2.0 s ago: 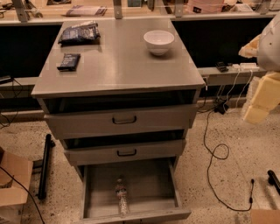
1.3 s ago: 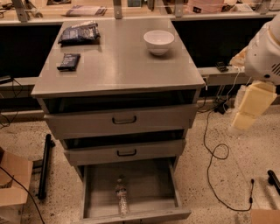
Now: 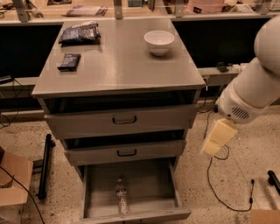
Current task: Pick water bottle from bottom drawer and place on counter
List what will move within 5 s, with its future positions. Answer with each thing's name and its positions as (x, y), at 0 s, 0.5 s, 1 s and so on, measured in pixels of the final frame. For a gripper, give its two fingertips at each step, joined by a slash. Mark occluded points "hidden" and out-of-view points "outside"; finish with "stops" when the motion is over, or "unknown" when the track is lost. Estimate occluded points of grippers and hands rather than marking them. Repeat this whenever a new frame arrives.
robot gripper: (205, 154)/(216, 102) (191, 164)/(208, 119) (179, 173)/(200, 134) (169, 178)/(191, 145) (166, 177)/(188, 147) (153, 176)/(175, 152) (142, 178)/(163, 157) (141, 178)/(163, 158) (139, 180)/(160, 163) (132, 184)/(153, 171) (126, 186)/(146, 179)

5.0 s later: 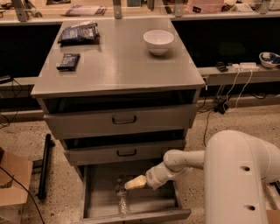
robot gripper: (126, 186)/(146, 179) (121, 186)/(143, 184) (120, 186)/(144, 187) (117, 187)/(145, 192) (115, 189)/(143, 194) (113, 193)/(136, 197) (118, 197)/(131, 199) (115, 198)/(127, 200) (115, 197)/(126, 199) (115, 195)/(123, 194) (115, 194)/(119, 190)

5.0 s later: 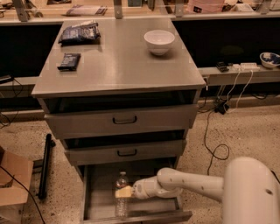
clear plastic water bottle: (122, 196) (130, 195) (146, 189) (162, 177) (169, 165) (171, 150) (169, 129) (169, 121) (165, 113) (158, 96) (148, 80)
robot gripper: (115, 194)/(119, 190) (124, 196)/(127, 191) (140, 191)/(144, 184) (155, 181)/(161, 171) (161, 170)/(167, 158) (162, 157)/(169, 141) (158, 137)/(167, 119) (158, 130)/(167, 112) (154, 123)/(164, 105) (149, 107)/(158, 86) (140, 91)/(149, 70)

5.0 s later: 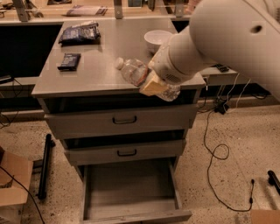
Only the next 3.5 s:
clear plastic water bottle: (148, 80) (139, 69) (133, 60) (127, 59) (121, 57) (117, 55) (115, 53) (117, 59)
robot gripper: (140, 91)/(149, 70) (133, 80)/(140, 59) (129, 71)/(134, 52) (124, 69)/(129, 51) (118, 67)/(123, 50) (115, 64)/(119, 48) (113, 62)/(117, 46) (113, 66)/(117, 45)

